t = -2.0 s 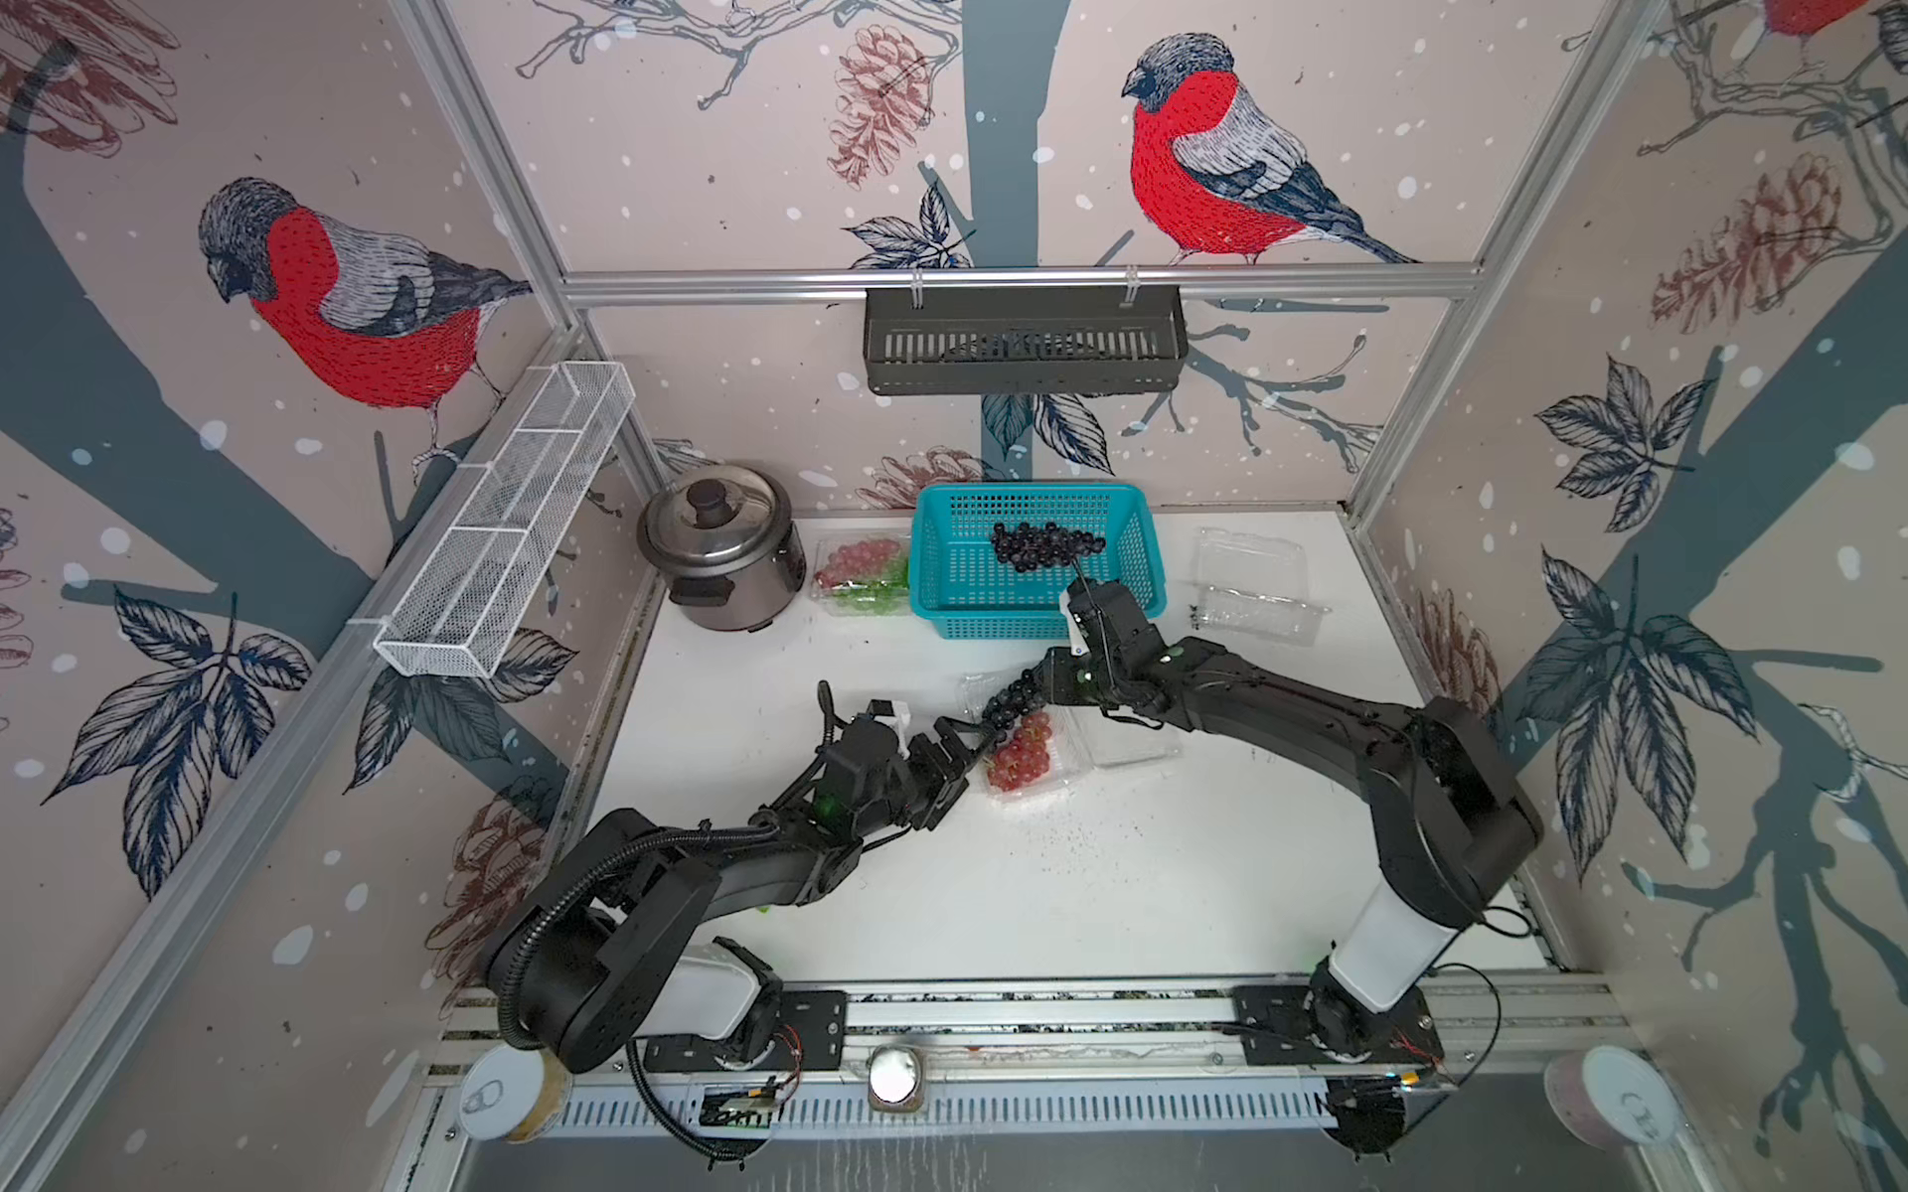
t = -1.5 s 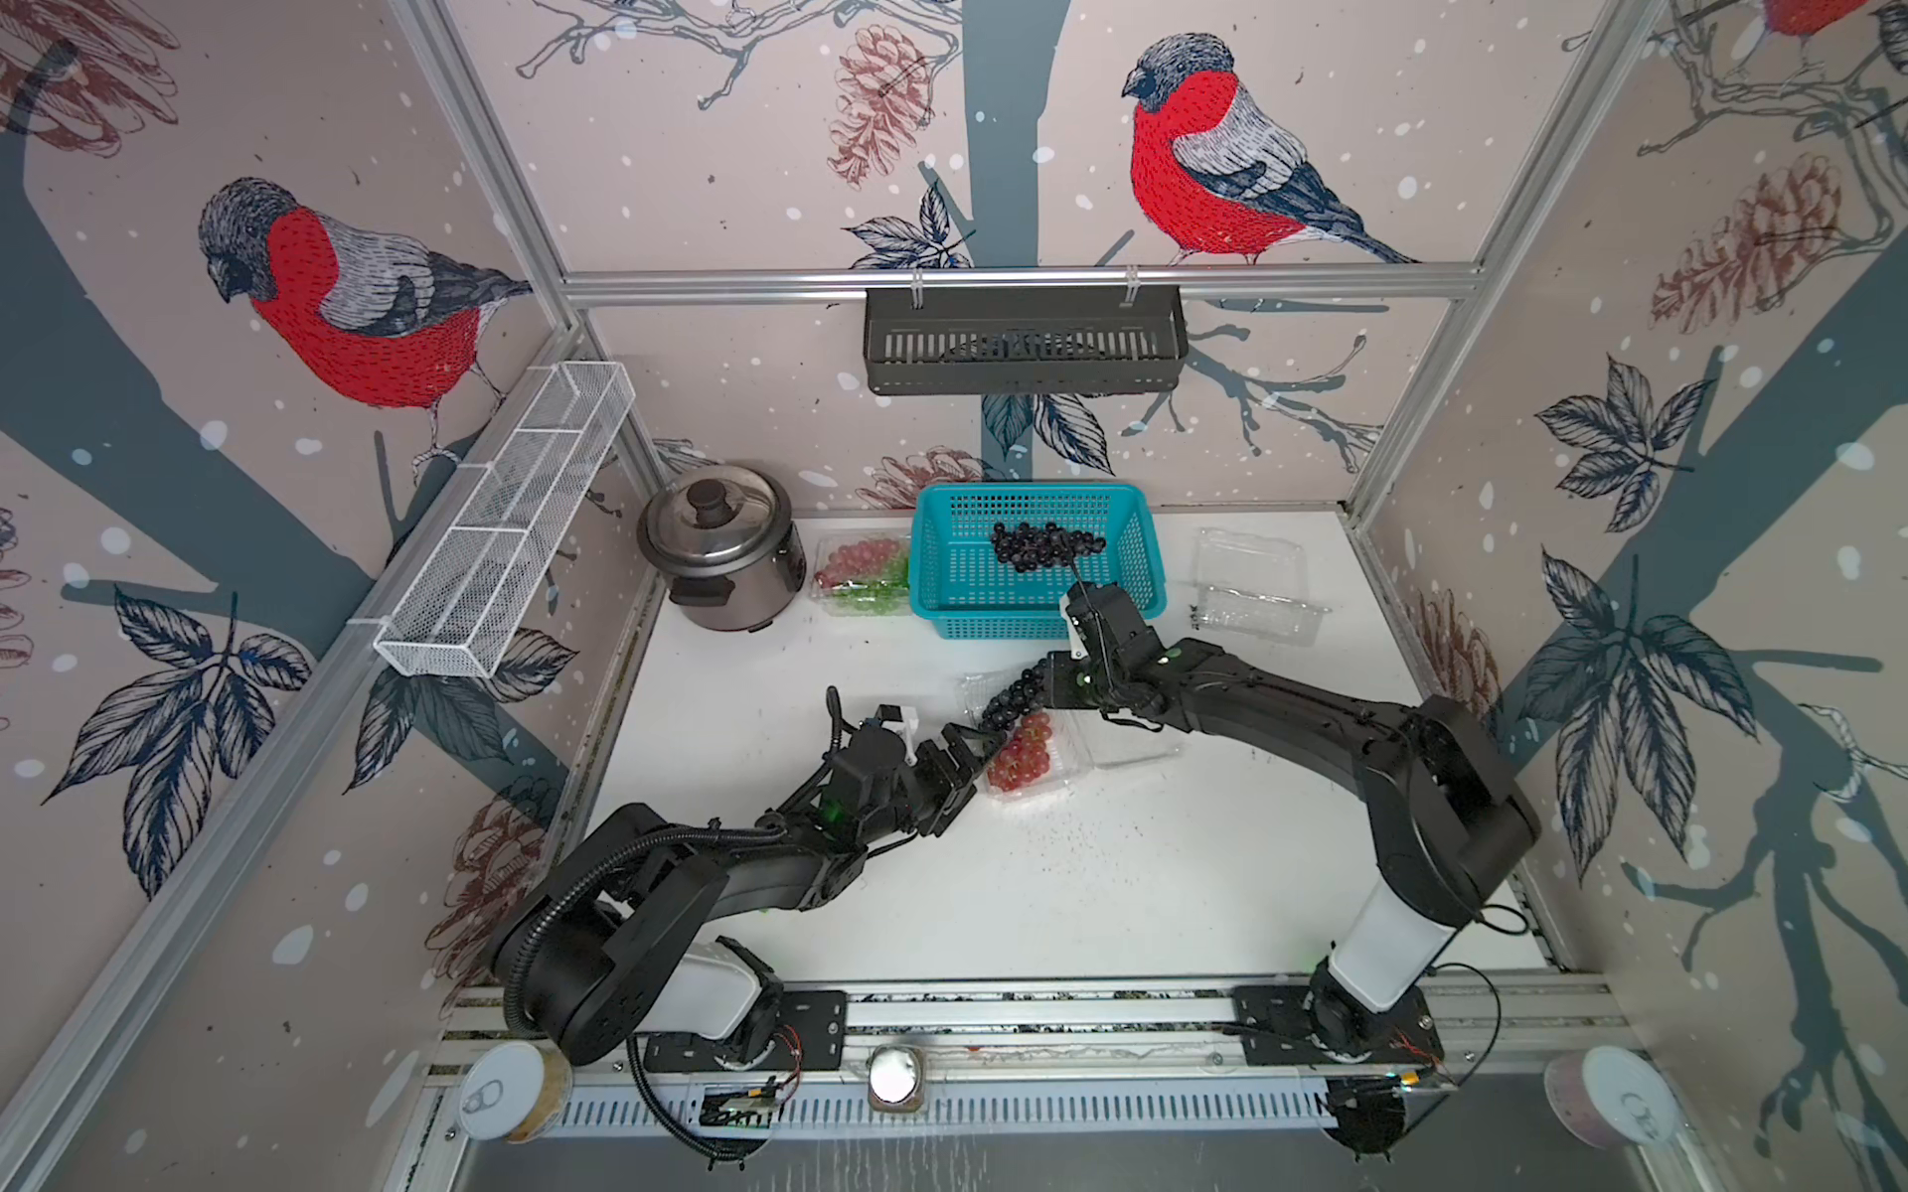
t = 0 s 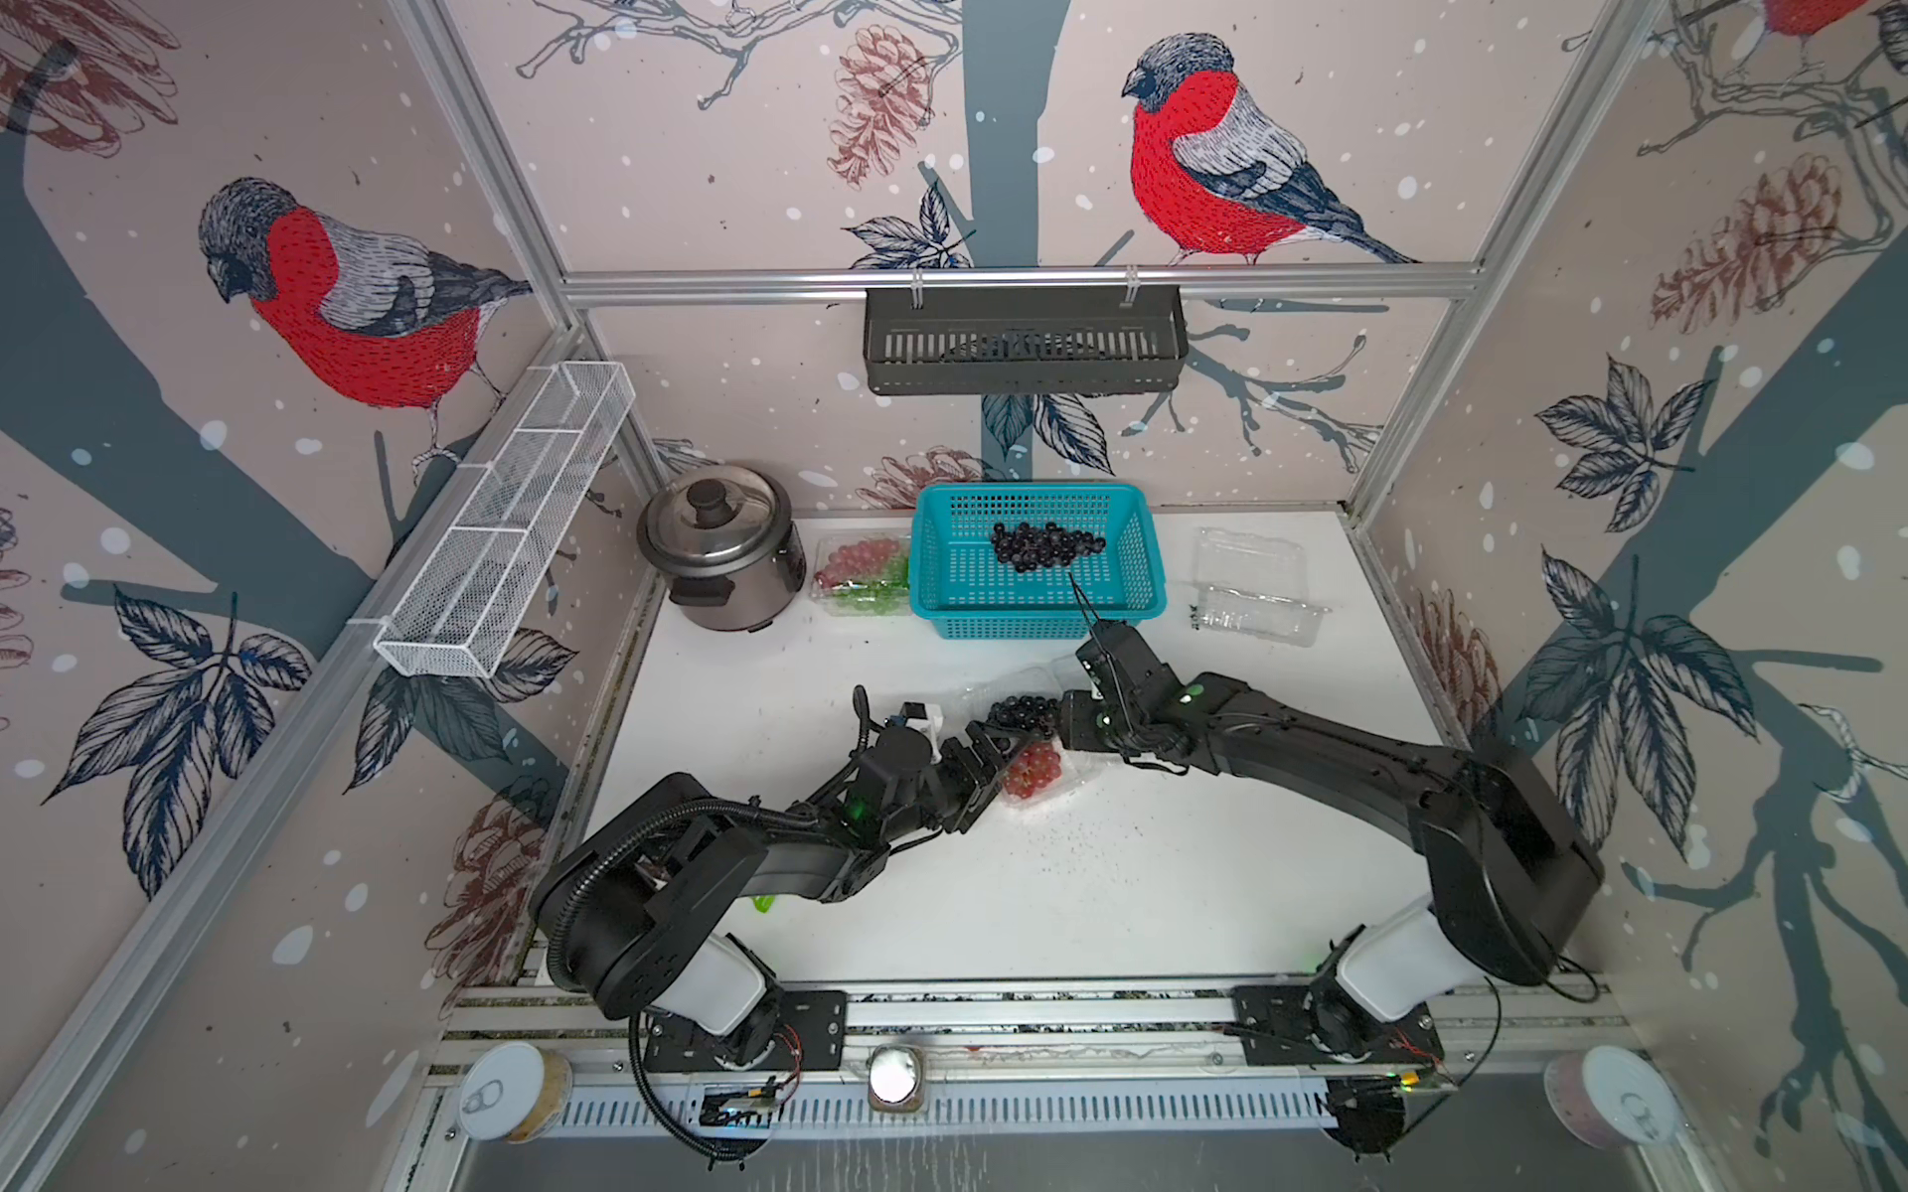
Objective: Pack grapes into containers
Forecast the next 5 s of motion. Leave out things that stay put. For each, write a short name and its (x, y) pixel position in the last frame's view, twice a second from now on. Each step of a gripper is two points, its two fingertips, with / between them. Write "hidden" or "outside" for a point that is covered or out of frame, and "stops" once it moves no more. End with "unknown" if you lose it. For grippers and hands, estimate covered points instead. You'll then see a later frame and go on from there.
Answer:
black grape bunch: (1017, 718) (1022, 718) (1046, 729) (1073, 744) (1091, 754) (1088, 766) (1075, 779) (1050, 768) (1031, 748) stops
clear clamshell container with red grapes: (1026, 733) (1031, 733) (1072, 735) (1102, 738) (1115, 739) (1112, 748) (1097, 755) (1069, 741) (1049, 718) stops
robot's left gripper: (1000, 783)/(1027, 738) (1000, 770)/(1028, 727) (1006, 777)/(1033, 733) (1006, 748)/(1039, 708) (1032, 726)/(1076, 693) (1062, 712)/(1102, 682) (1047, 716)/(1085, 686) (1005, 701)/(1043, 672) (960, 682)/(999, 652) (958, 680)/(999, 652) (968, 668)/(1010, 644)
robot's right gripper: (1057, 721)/(1090, 723) (1094, 753)/(1132, 764) (1094, 761)/(1114, 769) (1151, 737)/(1190, 744) (1164, 760)/(1186, 763) (1171, 752)/(1181, 752) (1139, 750)/(1147, 748) (1109, 727)/(1121, 724) (1064, 694)/(1085, 688) (1060, 679)/(1116, 669) (1123, 691)/(1180, 708)

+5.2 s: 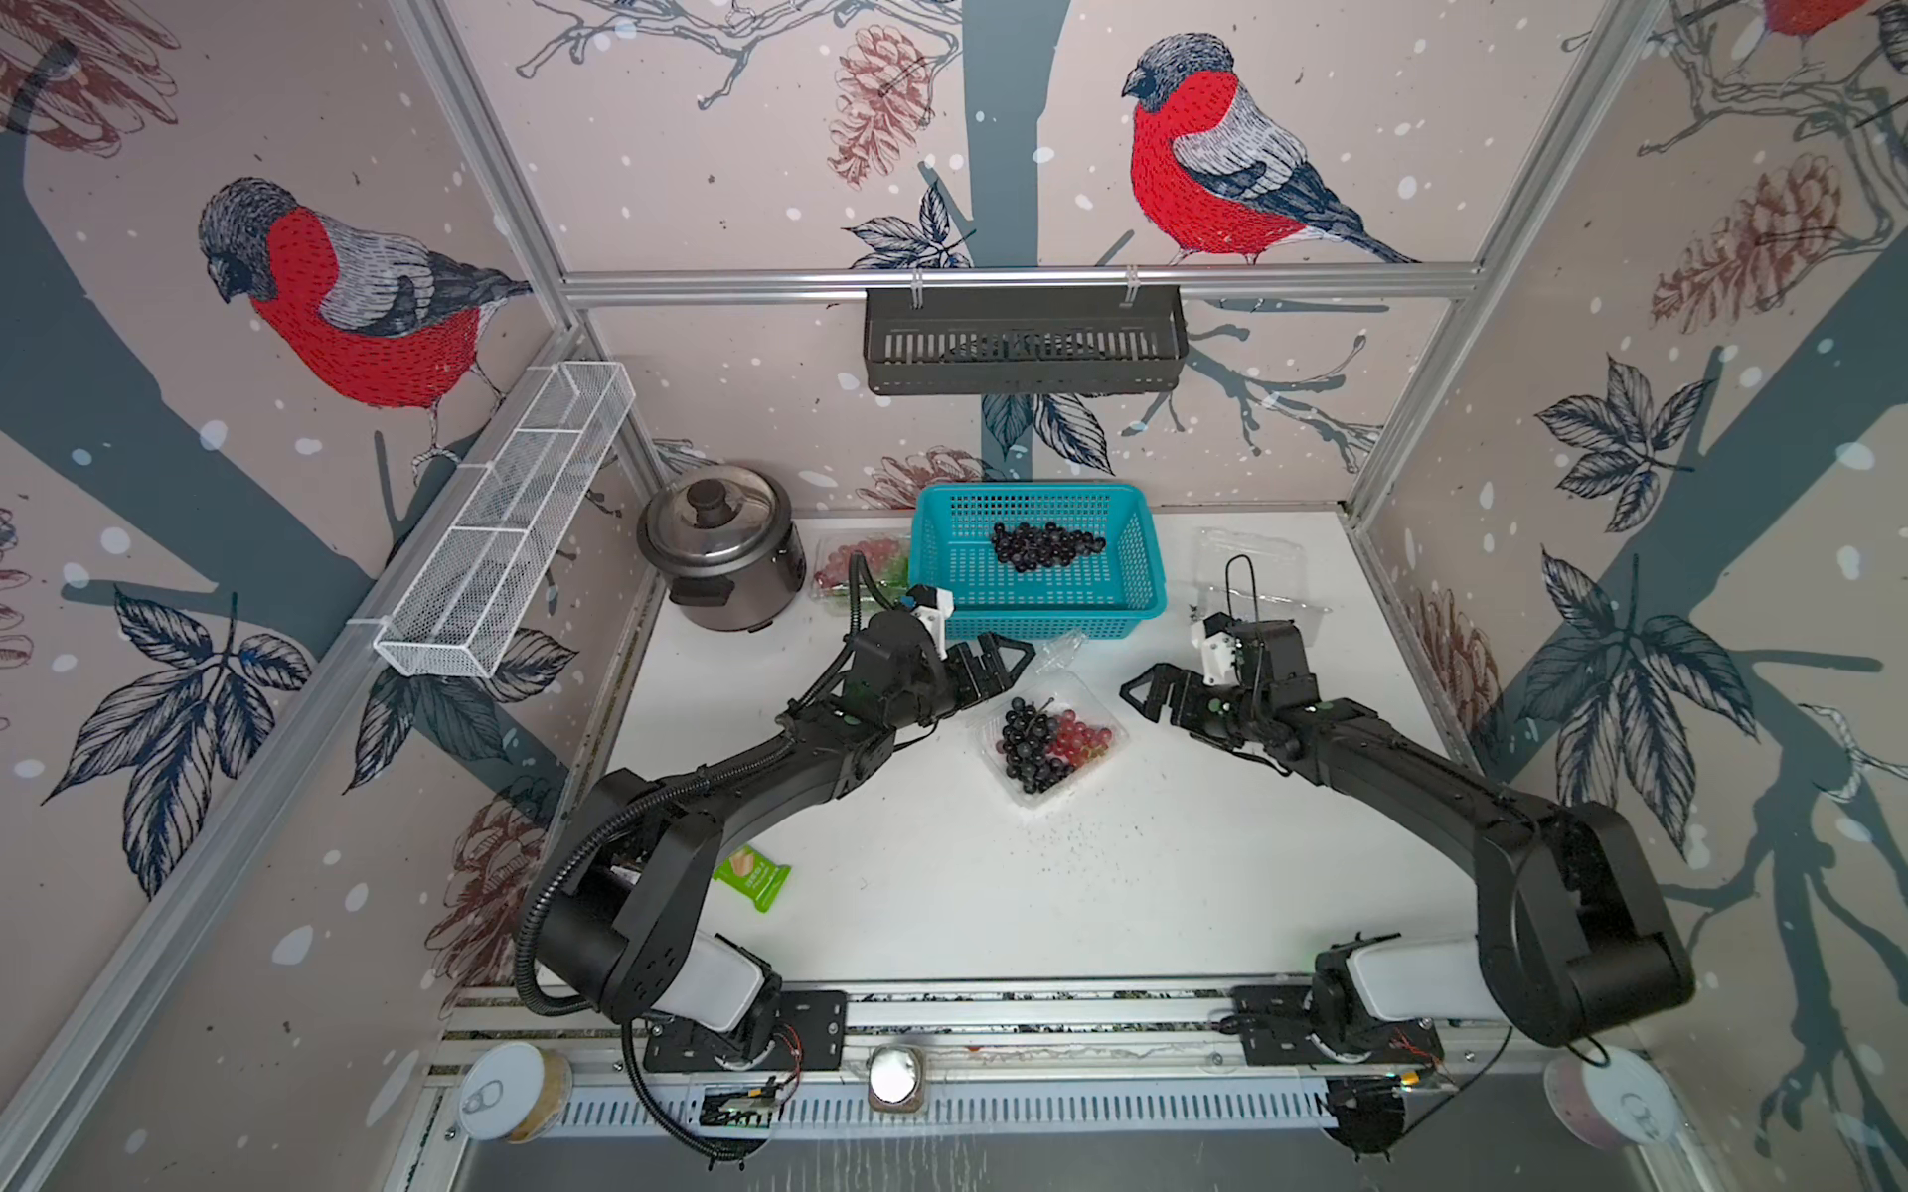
robot's left gripper: (987, 672)/(1031, 650) (1015, 698)/(1063, 678) (1038, 719)/(1087, 700) (1054, 716)/(1103, 697) (1070, 723)/(1120, 704) stops
robot's right gripper: (1123, 691)/(1174, 713) (1126, 690)/(1164, 719) (1116, 710)/(1149, 735) (1124, 722)/(1144, 741) (1129, 727)/(1139, 740) (1123, 728)/(1129, 738) stops

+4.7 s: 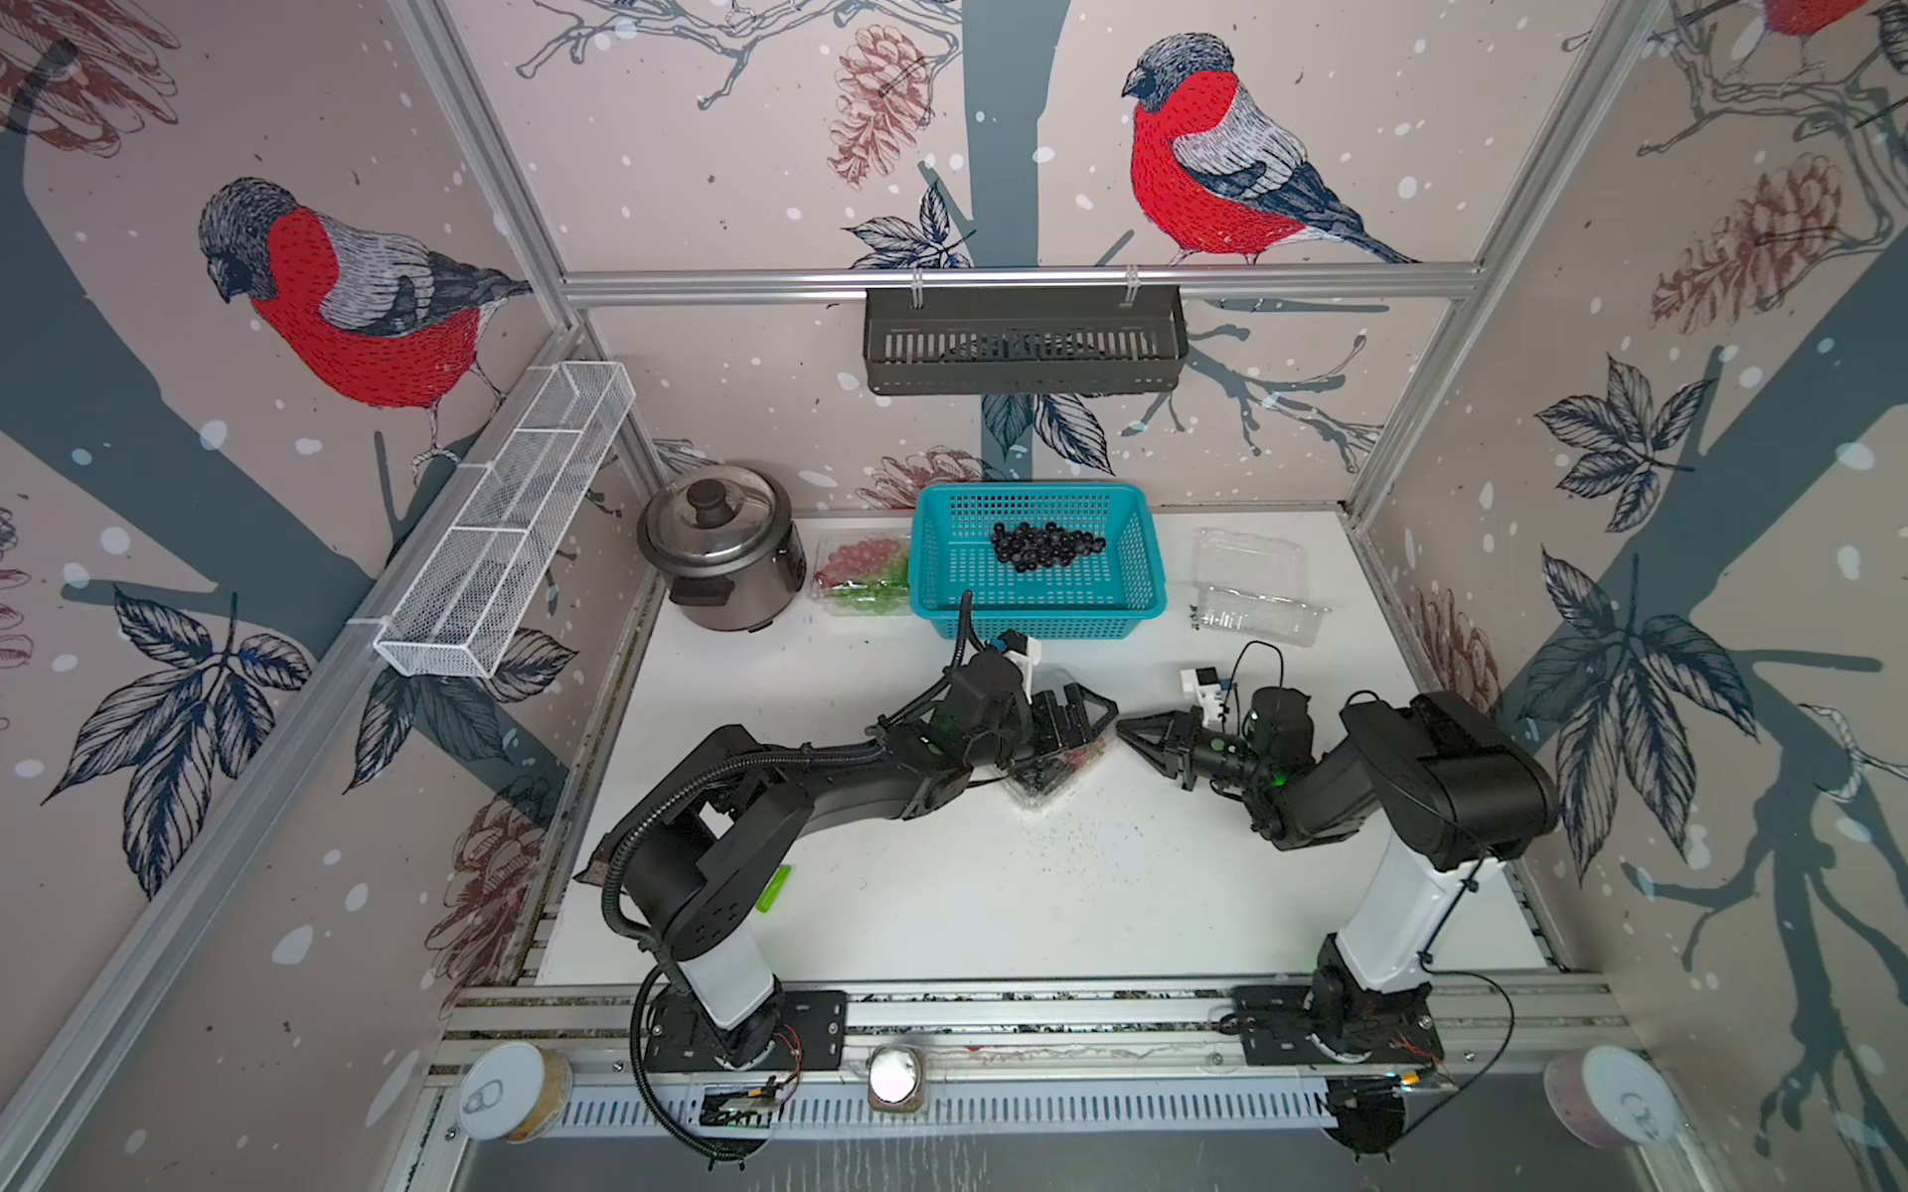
black grape bunch: (1031, 748) (1031, 748) (1030, 746) (1029, 745) (1051, 737) (1078, 725) (1083, 720) stops
clear clamshell container with red grapes: (1055, 745) (1055, 745) (1051, 741) (1052, 739) (1076, 736) (1102, 731) stops
robot's left gripper: (1067, 729)/(1116, 710) (1067, 724)/(1118, 705) (1002, 694)/(1058, 674) (945, 752)/(992, 714) (1004, 732)/(1046, 694) (1052, 670)/(1094, 636) (998, 741)/(1034, 715) (1018, 742)/(1036, 725) (1029, 744)/(1041, 732) stops
robot's right gripper: (1117, 728)/(1118, 732) (1119, 730)/(1120, 735) (1127, 690)/(1141, 715) (1112, 663)/(1153, 686) (1108, 679)/(1152, 702) (1146, 691)/(1187, 719) (1129, 713)/(1168, 745) stops

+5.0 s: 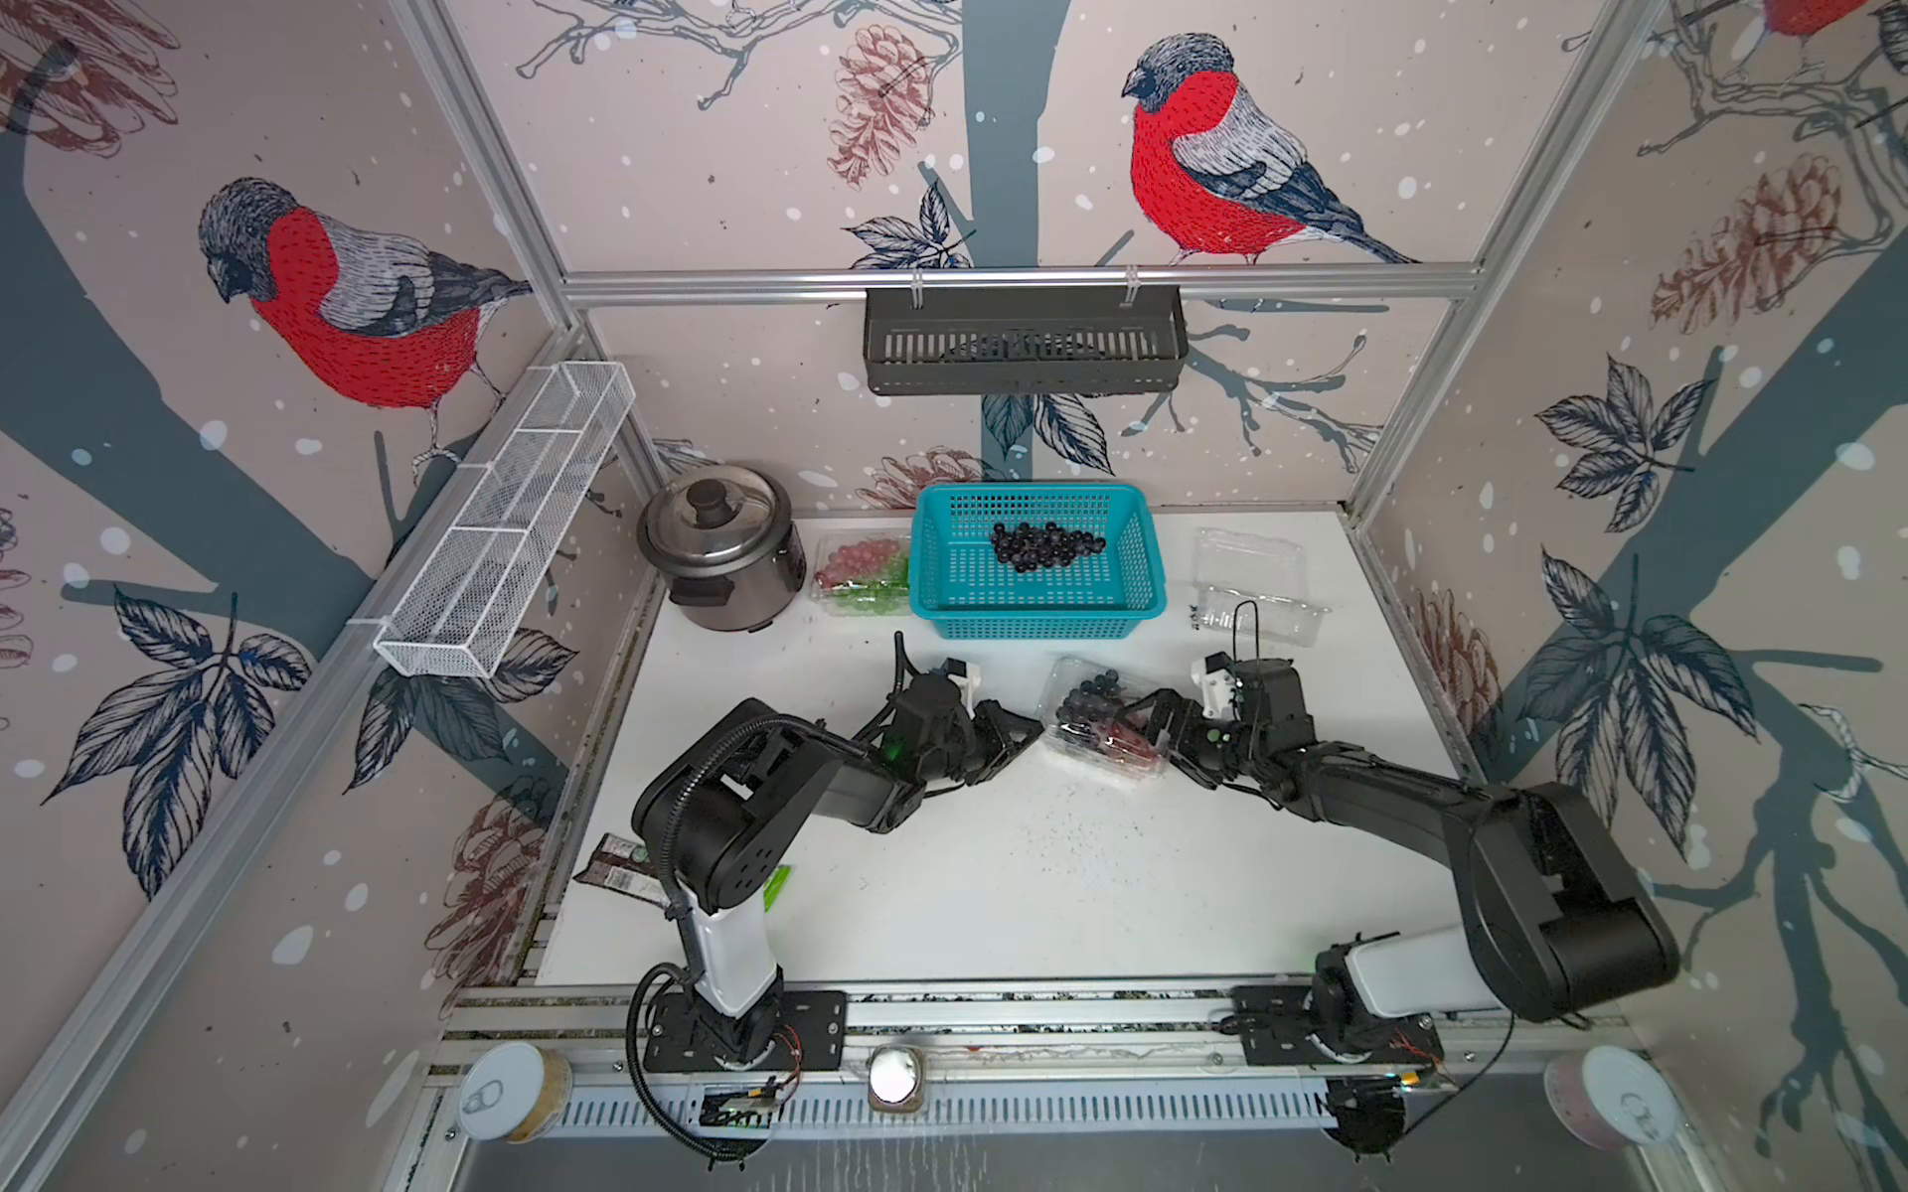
black grape bunch: (1088, 709) (1085, 708) (1082, 706) (1052, 710) (984, 712) (900, 705) (849, 675) (847, 659) stops
clear clamshell container with red grapes: (1109, 718) (1106, 717) (1103, 715) (1075, 719) (1008, 721) (922, 712) (870, 681) (868, 665) stops
robot's left gripper: (1038, 734)/(1042, 729) (1039, 731)/(1041, 729) (1013, 723)/(1039, 700) (1031, 712)/(1063, 687) (942, 720)/(977, 684) (855, 717)/(886, 671) (818, 689)/(848, 641) (814, 669)/(842, 621) stops
robot's right gripper: (1118, 716)/(1157, 749) (1116, 714)/(1156, 747) (1123, 701)/(1168, 730) (1090, 713)/(1140, 733) (1007, 718)/(1059, 730) (923, 702)/(971, 718) (864, 660)/(913, 680) (868, 646)/(915, 668) stops

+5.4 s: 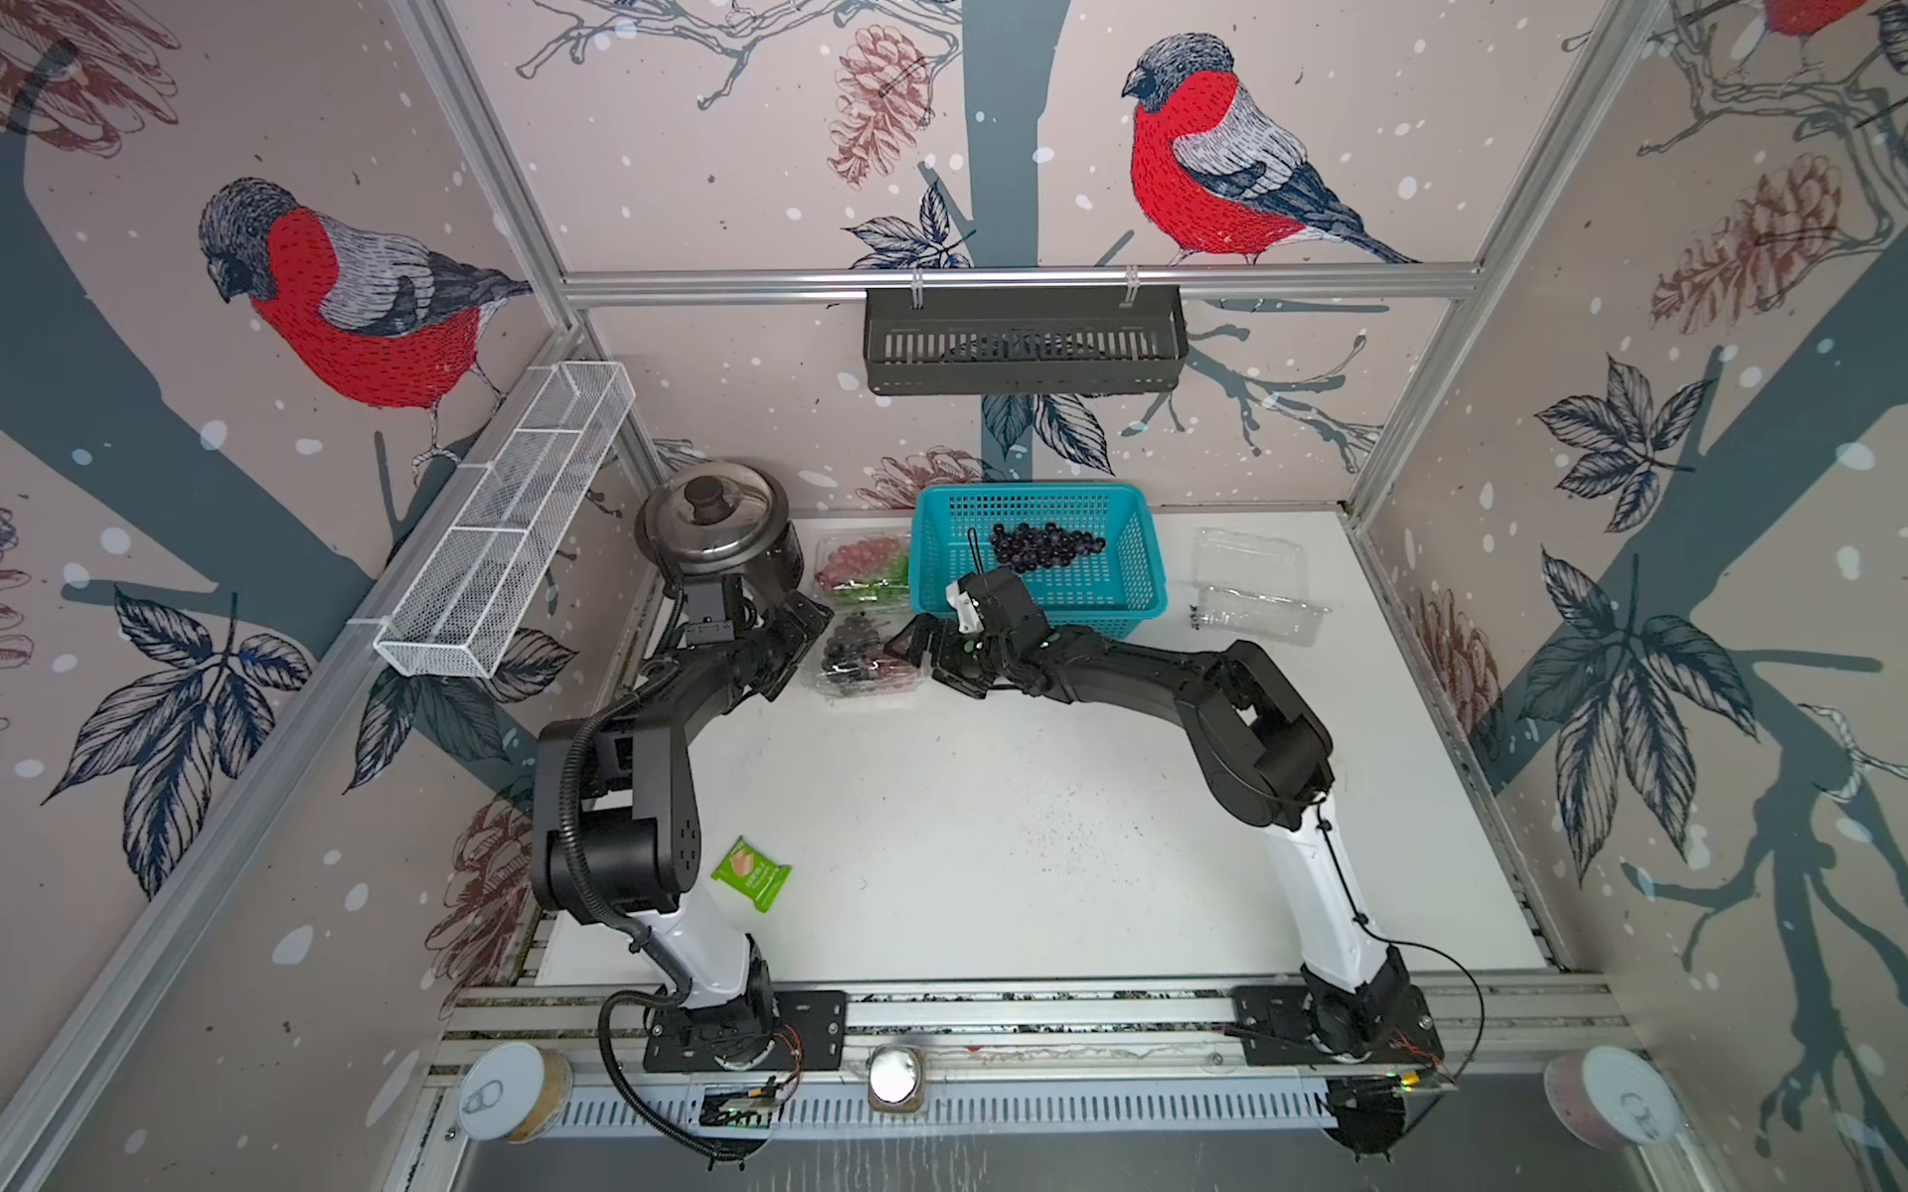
empty clear clamshell container: (1252, 587) (1252, 587) (1252, 587) (1252, 587) (1252, 587) (1252, 587) (1250, 598) (1247, 619) (1236, 662) (1202, 718) (1135, 751)
robot's left gripper: (796, 662)/(831, 613) (817, 717)/(846, 662) (854, 704)/(873, 648) (855, 690)/(872, 635) (854, 687)/(873, 632) (886, 666)/(931, 624) (1040, 584)/(1113, 584) (1051, 587)/(1125, 595) (1053, 609)/(1125, 614) (1026, 635)/(1097, 635) (961, 658)/(1027, 643)
robot's right gripper: (884, 649)/(930, 674) (895, 655)/(942, 677) (939, 656)/(989, 676) (982, 656)/(1031, 678) (1001, 643)/(1051, 664) (1172, 560)/(1227, 593) (1205, 529)/(1258, 563) (1183, 613)/(1238, 645) (1186, 671)/(1243, 703) (1123, 718)/(1185, 740) (1023, 725)/(1084, 741)

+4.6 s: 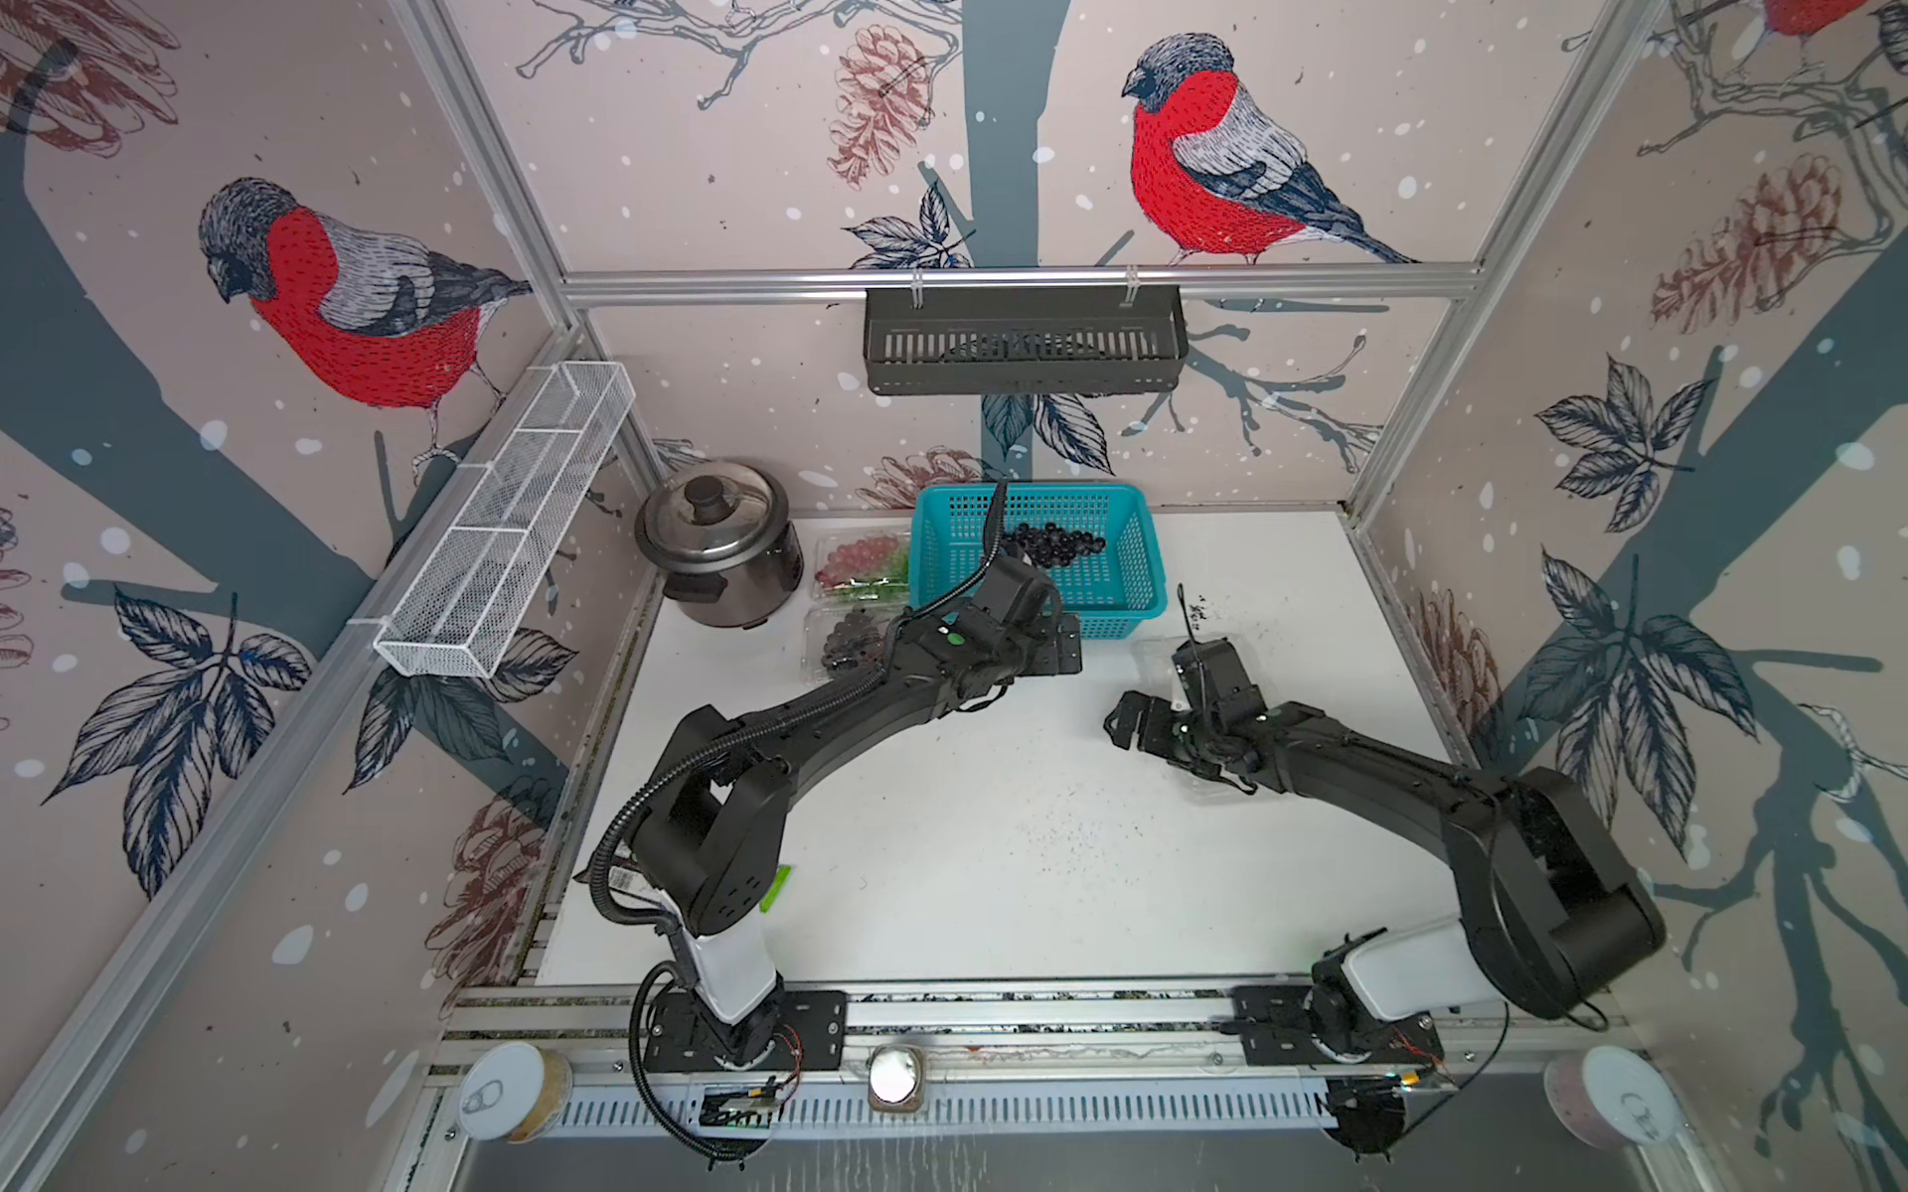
empty clear clamshell container: (1189, 730) (1121, 757) (1113, 744) (1112, 744) (1103, 757) (1102, 756) (1110, 750) (1117, 748) (1123, 755) (1122, 744) (1145, 708)
robot's left gripper: (1007, 641)/(1077, 637) (950, 662)/(1015, 646) (969, 673)/(1030, 656) (1005, 710)/(1057, 689) (1011, 721)/(1061, 699) (1026, 743)/(1075, 721) (1048, 744)/(1096, 721) (1050, 741)/(1098, 719) (1046, 740)/(1095, 718) (1044, 729)/(1091, 706) (1038, 686)/(1085, 663)
robot's right gripper: (1106, 724)/(1167, 746) (1008, 725)/(1068, 739) (1087, 681)/(1152, 699) (1158, 770)/(1195, 788) (1137, 790)/(1159, 800) (1146, 776)/(1162, 782) (1154, 769)/(1173, 775) (1182, 739)/(1221, 755) (1183, 723)/(1196, 729) (1204, 700)/(1210, 703) (1238, 655)/(1242, 657)

